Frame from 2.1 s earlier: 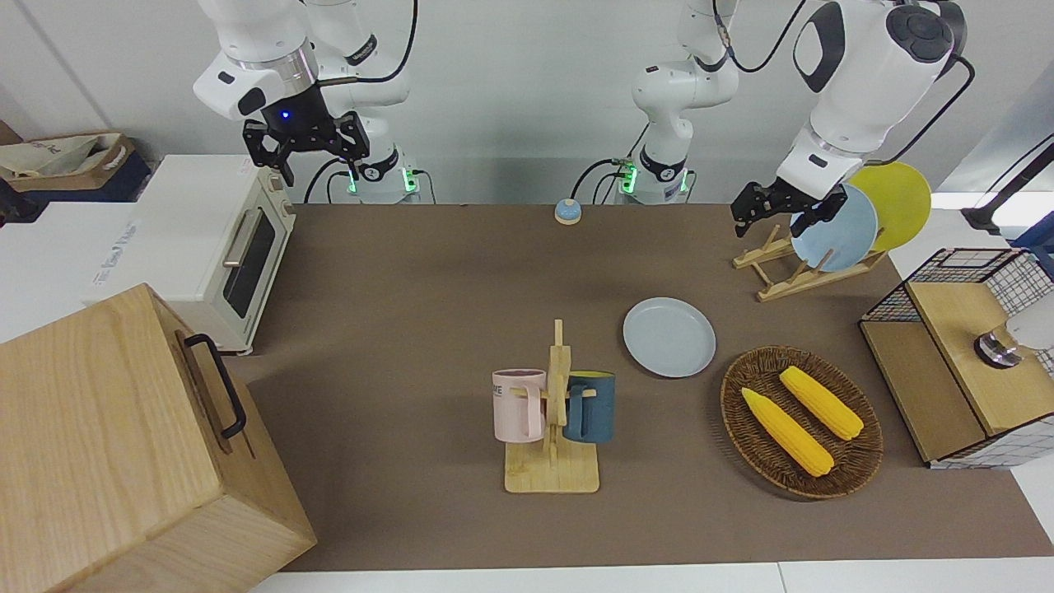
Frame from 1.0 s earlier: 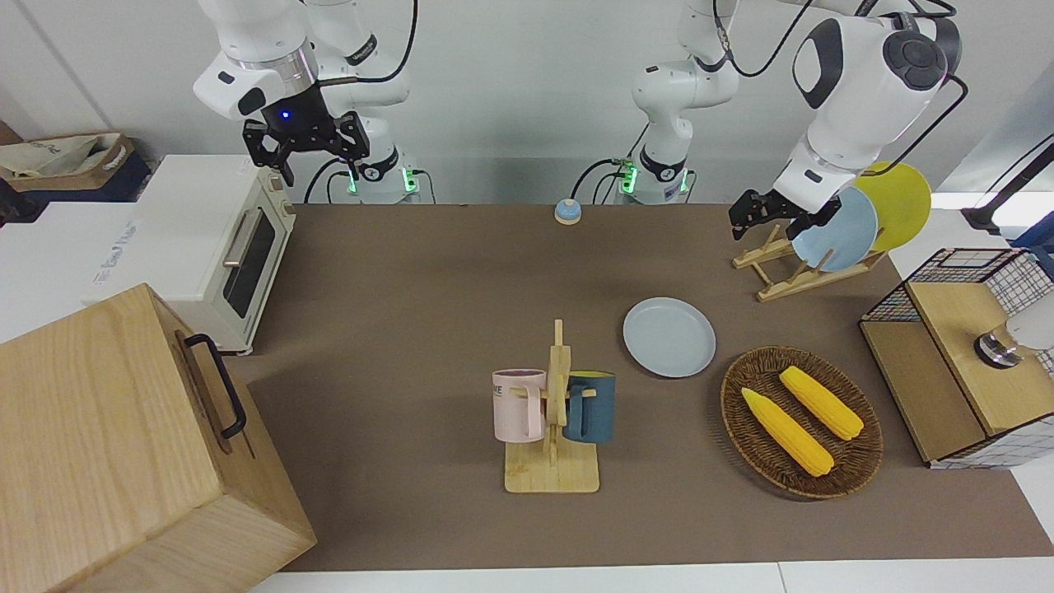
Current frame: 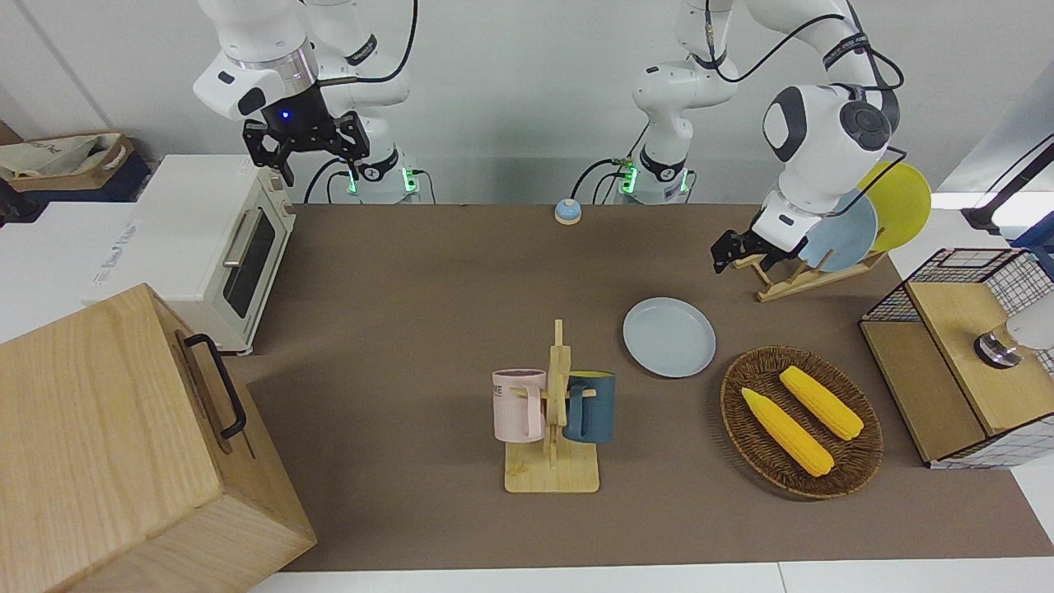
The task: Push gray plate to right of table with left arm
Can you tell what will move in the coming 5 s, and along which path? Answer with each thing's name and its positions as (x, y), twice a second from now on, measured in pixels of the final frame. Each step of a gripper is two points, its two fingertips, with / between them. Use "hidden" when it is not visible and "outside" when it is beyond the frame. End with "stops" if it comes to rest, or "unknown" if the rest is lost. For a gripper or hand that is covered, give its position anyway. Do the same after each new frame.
gray plate: (669, 336) (669, 336) (669, 336) (669, 336) (667, 336) (663, 336) (659, 336) (637, 333) (599, 327) (562, 319) (520, 312)
robot's left gripper: (718, 269)/(761, 267) (707, 285)/(747, 281) (689, 302)/(727, 296) (679, 318)/(716, 312) (683, 325)/(705, 322) (692, 326)/(696, 325) (692, 327)/(695, 327) (669, 325)/(672, 325) (635, 319)/(637, 318) (596, 307)/(598, 307) (549, 296)/(551, 295)

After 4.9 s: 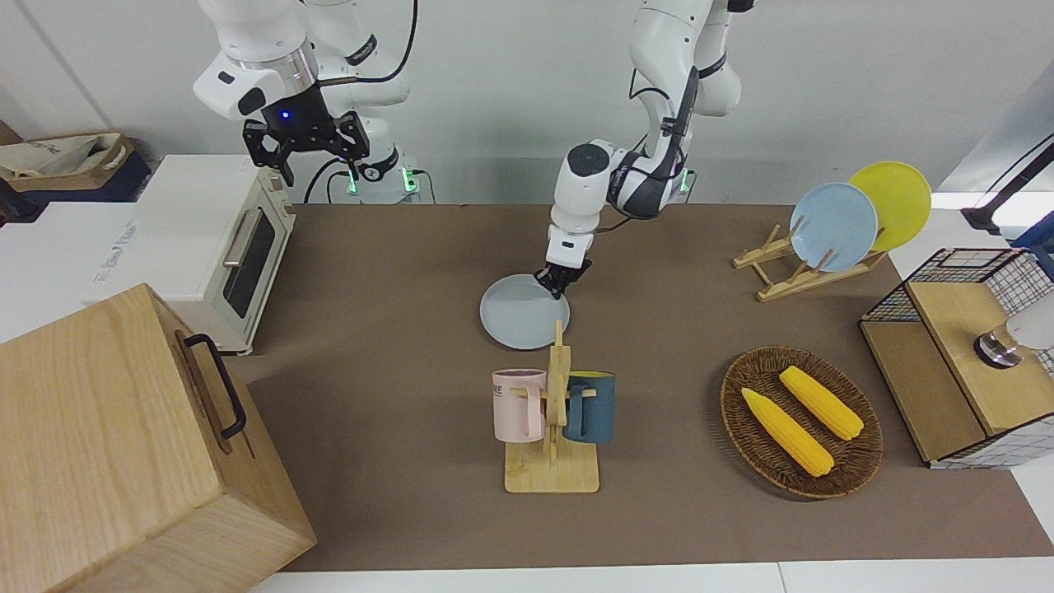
gray plate: (525, 311) (482, 313) (464, 314) (447, 314) (430, 315) stops
robot's left gripper: (555, 296)/(556, 295) (513, 295)/(515, 294) (484, 294)/(486, 293) (468, 293)/(470, 292) (457, 298)/(476, 289) (452, 299)/(486, 279) (474, 297)/(511, 278) (536, 286)/(579, 267) (626, 256)/(676, 243) (706, 229)/(760, 223) (765, 213)/(820, 211)

